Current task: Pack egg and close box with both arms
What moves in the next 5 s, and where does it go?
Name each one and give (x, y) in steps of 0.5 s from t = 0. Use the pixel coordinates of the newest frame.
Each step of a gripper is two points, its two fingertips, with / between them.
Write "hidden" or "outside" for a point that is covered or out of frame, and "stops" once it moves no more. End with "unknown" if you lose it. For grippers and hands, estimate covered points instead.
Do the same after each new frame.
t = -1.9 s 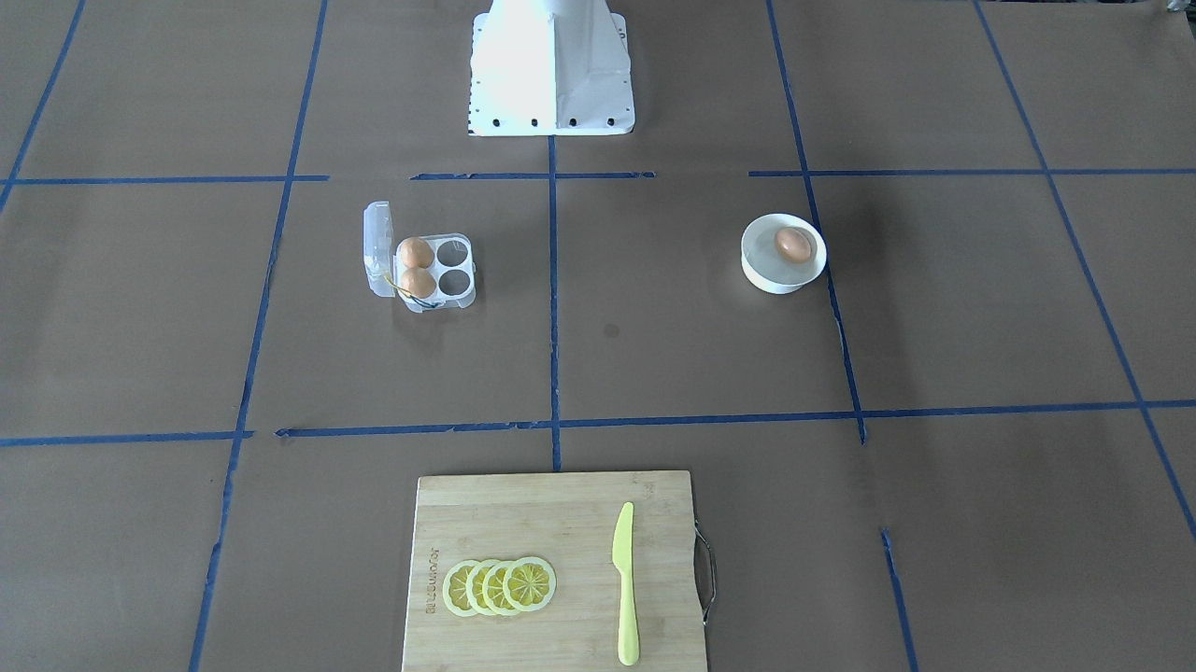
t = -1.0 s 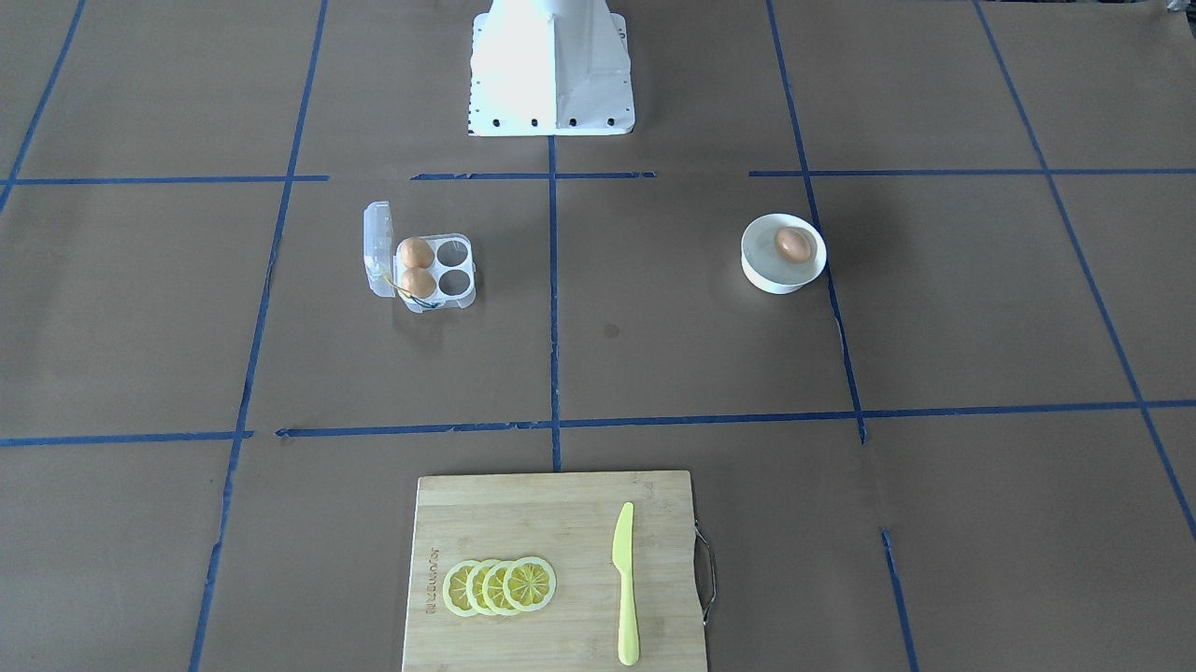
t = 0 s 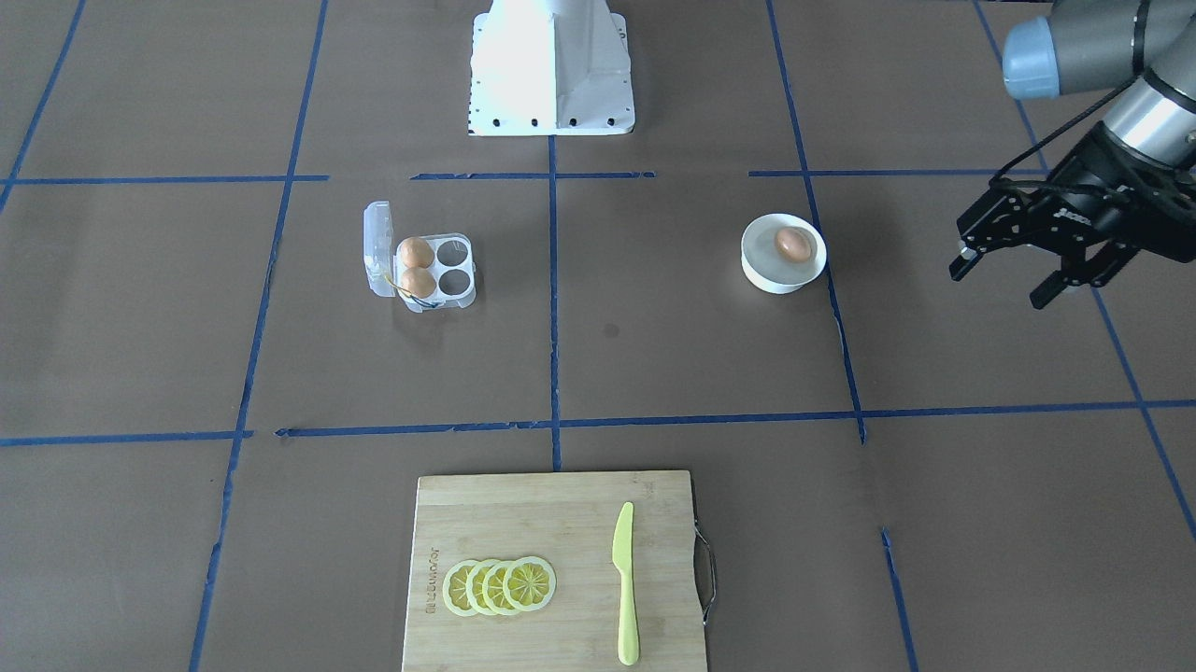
robot's left gripper: (1036, 305)/(960, 278) (916, 241)/(856, 237) (834, 226)/(784, 239) (818, 239)/(775, 253) (815, 242)/(774, 255) (807, 243)/(766, 255) (807, 245)/(766, 258) (807, 247)/(767, 260) (803, 249)/(764, 262) (795, 252)/(768, 261) (798, 237)/(771, 245)

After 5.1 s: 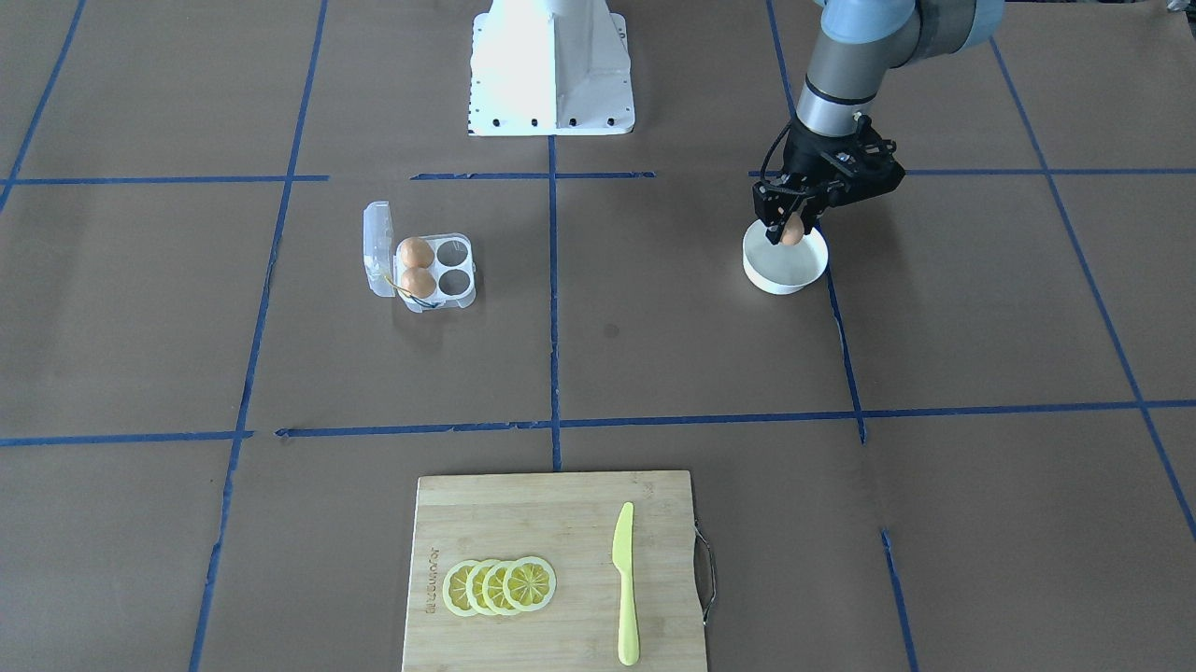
brown egg: (790, 230) (688, 239) (585, 248) (513, 251) (467, 251) (447, 249) stops
robot's left gripper: (802, 232)/(774, 240) (735, 246)/(706, 253) (605, 267)/(575, 266) (502, 261)/(470, 249) (471, 264)/(439, 250) (458, 263)/(427, 250) (474, 262)/(417, 237) (472, 257)/(410, 225) (538, 273)/(470, 244) (661, 274)/(587, 249) (858, 283)/(770, 257)
robot's right gripper: outside outside outside outside outside outside outside outside outside (16, 259)/outside (163, 251)/(134, 258)

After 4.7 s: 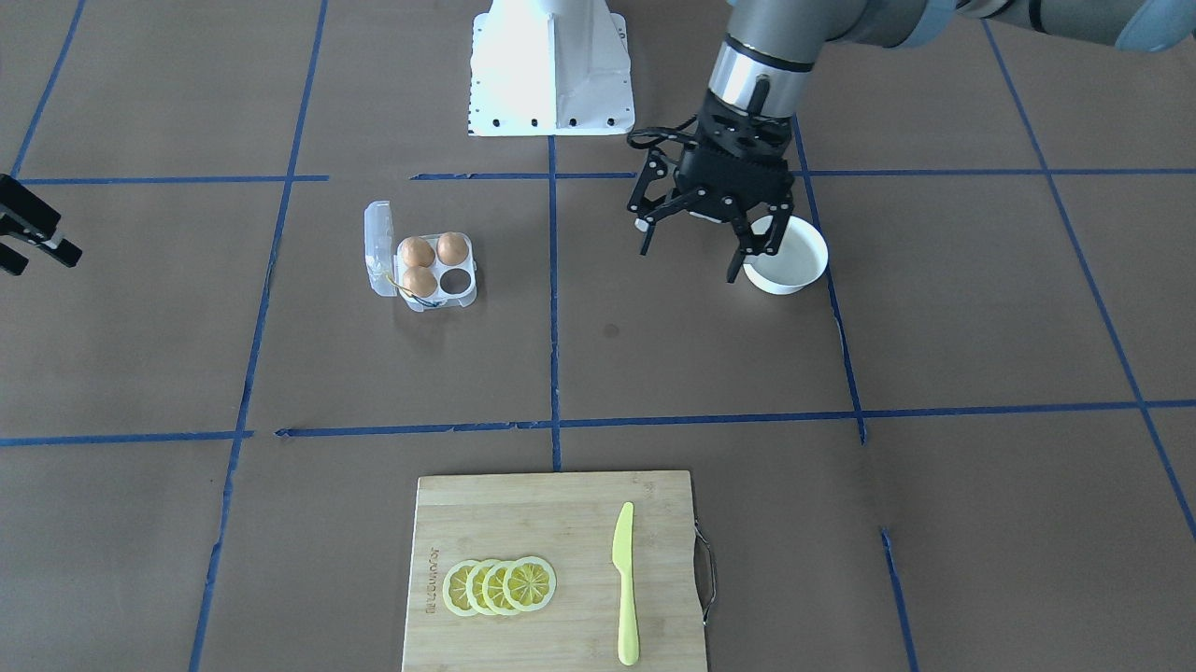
robot's left gripper: (726, 278)/(647, 252) (935, 282)/(841, 257) (1095, 275)/(983, 248) (1151, 279)/(1033, 252) (1158, 285)/(1042, 259) (1167, 298)/(1059, 276) (1188, 304)/(1086, 285) outside/(1185, 274) outside outside outside
robot's right gripper: (85, 257)/(30, 266) (196, 244)/(186, 247) (300, 239)/(300, 239) (419, 242)/(419, 242) (488, 227)/(488, 227) (532, 202)/(506, 214) (464, 225)/(398, 242) (277, 280)/(191, 294) outside outside outside

